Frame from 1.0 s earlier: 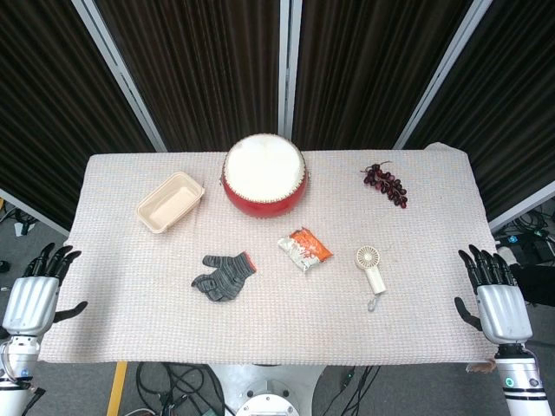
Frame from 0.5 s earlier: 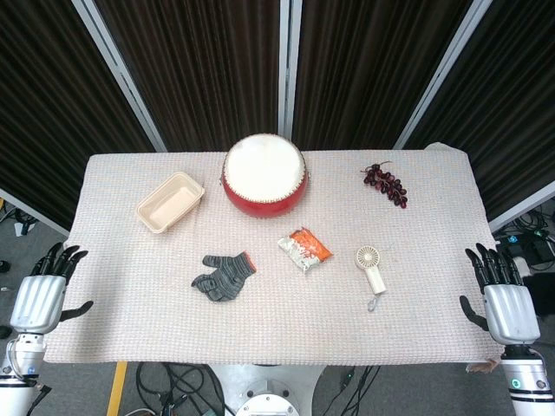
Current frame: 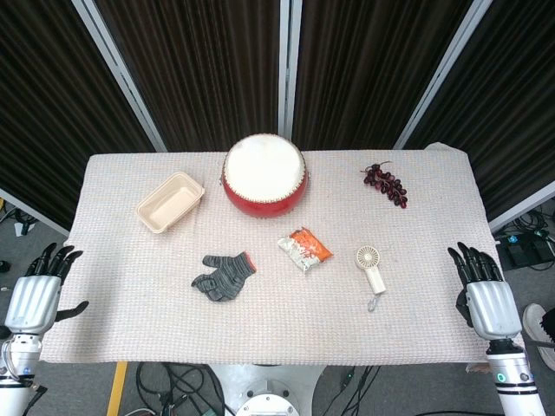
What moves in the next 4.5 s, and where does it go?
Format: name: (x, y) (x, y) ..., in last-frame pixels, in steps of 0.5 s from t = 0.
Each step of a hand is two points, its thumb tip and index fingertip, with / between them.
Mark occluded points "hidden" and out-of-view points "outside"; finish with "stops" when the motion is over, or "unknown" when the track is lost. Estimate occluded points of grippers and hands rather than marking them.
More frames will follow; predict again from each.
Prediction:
left robot hand: (88, 302)/(82, 251) (84, 306)/(79, 256) (79, 309)/(74, 258) (79, 309)/(74, 258) (81, 309)/(75, 259) (81, 309)/(75, 260) (80, 309)/(75, 260) (82, 308)/(76, 257) (92, 308)/(88, 257) (98, 305)/(95, 254)
right robot hand: (459, 305)/(449, 249) (422, 310)/(401, 261) (396, 312)/(373, 270) (393, 311)/(370, 269) (395, 310)/(373, 269) (394, 312)/(372, 270) (393, 314)/(372, 270) (423, 289)/(408, 238) (478, 292)/(468, 235) (508, 301)/(505, 239)

